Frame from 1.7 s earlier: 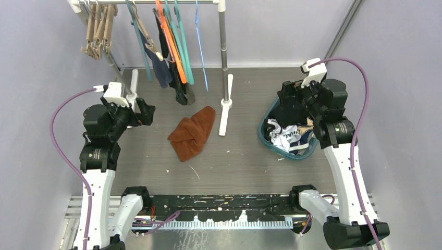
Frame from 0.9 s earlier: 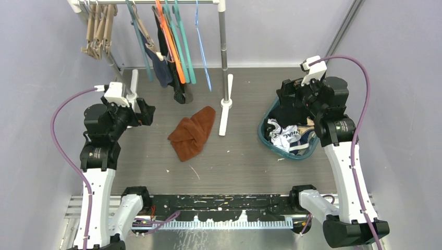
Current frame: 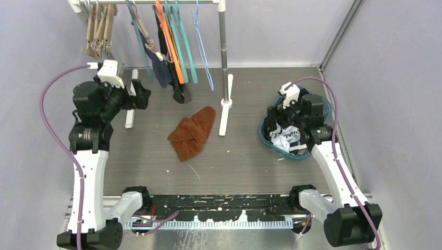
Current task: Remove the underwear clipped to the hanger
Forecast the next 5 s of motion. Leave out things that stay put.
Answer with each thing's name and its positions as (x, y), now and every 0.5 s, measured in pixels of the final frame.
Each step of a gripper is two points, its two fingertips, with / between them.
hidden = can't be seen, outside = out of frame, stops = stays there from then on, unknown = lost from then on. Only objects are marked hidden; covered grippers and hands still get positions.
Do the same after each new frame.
blue-teal plastic hanger: (140, 41) (140, 41) (140, 41) (129, 40) (119, 40) (115, 39) (114, 39) (114, 40) (115, 40) stops
robot's left gripper: (125, 88)/(149, 90) (129, 61)/(149, 62) (133, 58)/(148, 58) (122, 58)/(129, 58) (109, 59)/(114, 59) (103, 58)/(108, 58) (91, 59)/(112, 57) (84, 53)/(114, 49) (119, 40)/(145, 36) (131, 39)/(155, 35) (132, 32)/(154, 27)

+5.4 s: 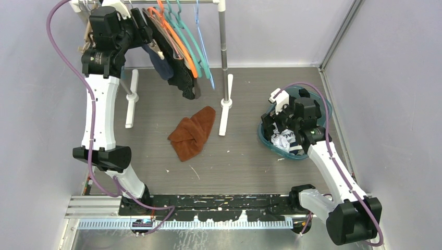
wooden clip hanger: (146, 34) (138, 38) (137, 38) (137, 38) (129, 37) (124, 40) (124, 63) (134, 102) (156, 124) (176, 130) (195, 135)
navy underwear with beige waistband: (155, 54) (148, 53) (148, 49) (148, 48) (142, 46) (140, 50) (134, 81) (142, 121) (158, 144) (175, 149) (192, 153)
robot's left gripper: (135, 33)/(150, 30) (133, 36)/(143, 33) (131, 32)/(138, 30) (133, 32)/(136, 31) (126, 28)/(128, 28) (121, 35)/(124, 34) (118, 66)/(122, 67) (130, 105)/(133, 106) (150, 125)/(152, 126) (168, 131)/(169, 133) (186, 134)/(186, 137)
robot's right gripper: (262, 124)/(278, 111) (260, 126)/(276, 113) (259, 128)/(274, 114) (258, 129)/(272, 115) (258, 129)/(272, 115) (258, 129)/(272, 115) (258, 129)/(272, 115) (256, 130)/(271, 116) (254, 122)/(268, 107) (250, 128)/(261, 111) (243, 139)/(245, 118)

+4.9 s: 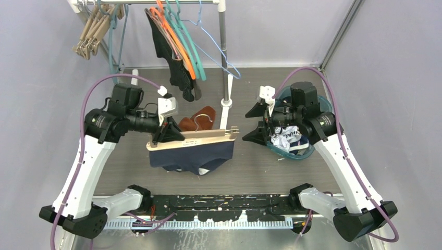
wooden clip hanger: (194, 135) (202, 135) (202, 139) (202, 139) (203, 140) (203, 140) (205, 136) (210, 129) (213, 131) (214, 131) (227, 129)
navy underwear with beige waistband: (191, 154) (201, 149) (201, 155) (201, 154) (192, 158) (169, 163) (184, 158) (190, 150) (190, 153) (193, 152) (198, 148)
robot's left gripper: (184, 135)/(185, 137) (194, 134)/(194, 137) (193, 138)/(193, 141) (193, 139)/(193, 141) (193, 140)/(193, 142) (194, 140)/(194, 142) (196, 136)/(196, 139) (202, 128)/(203, 131) (205, 131)/(206, 133) (206, 131)/(206, 133) (195, 119)/(199, 141)
robot's right gripper: (243, 138)/(245, 116) (242, 143)/(242, 128) (242, 141)/(241, 127) (242, 143)/(241, 131) (241, 141)/(240, 132) (242, 135)/(242, 132) (245, 134)/(247, 114) (241, 132)/(243, 109) (235, 136)/(235, 124) (233, 133)/(233, 131) (243, 134)/(243, 132)

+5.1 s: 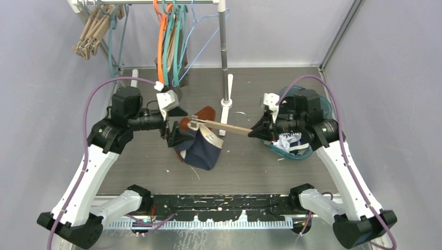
navy underwear with beige waistband: (200, 147) (202, 149) (205, 151) (206, 152) stops
robot's left gripper: (188, 115)/(195, 137) (190, 120)/(195, 137) (193, 115)/(196, 134) (199, 112)/(200, 131) (201, 118)/(201, 128) (202, 119)/(202, 125) (202, 117)/(202, 130) (202, 120)/(202, 126) (202, 121)/(202, 126) (201, 120)/(202, 129) (201, 115)/(202, 135)

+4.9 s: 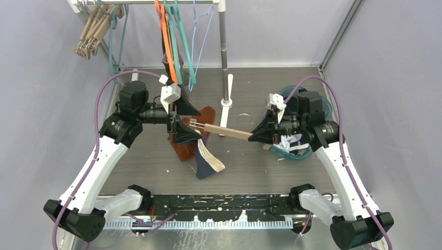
wooden clip hanger: (230, 132) (230, 132) (230, 134) (232, 134) (232, 134) (232, 134) (232, 135) (229, 135) (224, 137) (219, 138) (214, 139)
navy underwear with beige waistband: (204, 155) (204, 155) (203, 155) (206, 155) (207, 155) (206, 158) (206, 162) stops
robot's left gripper: (201, 114)/(202, 136) (201, 119)/(201, 131) (200, 124)/(200, 129) (200, 114)/(201, 134) (201, 116)/(201, 130) (200, 126)/(200, 127) (198, 116)/(199, 139) (199, 111)/(201, 134) (200, 133)/(200, 147) (200, 136)/(200, 142) (200, 140)/(200, 142)
robot's right gripper: (248, 138)/(248, 136) (248, 138)/(248, 136) (248, 138)/(248, 136) (250, 139)/(250, 136) (250, 140)/(250, 137) (250, 140)/(250, 137) (251, 138)/(251, 136) (240, 141)/(240, 139) (233, 139)/(233, 137) stops

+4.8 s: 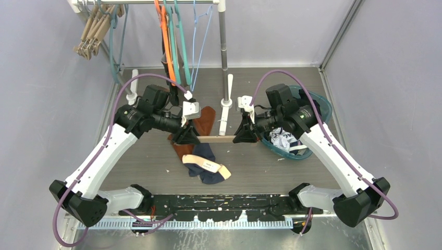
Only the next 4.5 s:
wooden clip hanger: (217, 139) (209, 139) (161, 130) (146, 104) (133, 74) (123, 43) (123, 35) (126, 34) (131, 31) (133, 30)
robot's left gripper: (200, 138)/(200, 143) (191, 141)/(191, 142) (148, 138)/(149, 139) (128, 122)/(129, 123) (124, 80)/(126, 81) (117, 52)/(119, 53) (124, 42)/(126, 42) (125, 35)/(127, 35) (130, 32)/(132, 32) (126, 44)/(139, 47)
robot's right gripper: (233, 141)/(233, 138) (236, 150)/(236, 129) (245, 144)/(250, 123) (246, 147)/(253, 128) stops

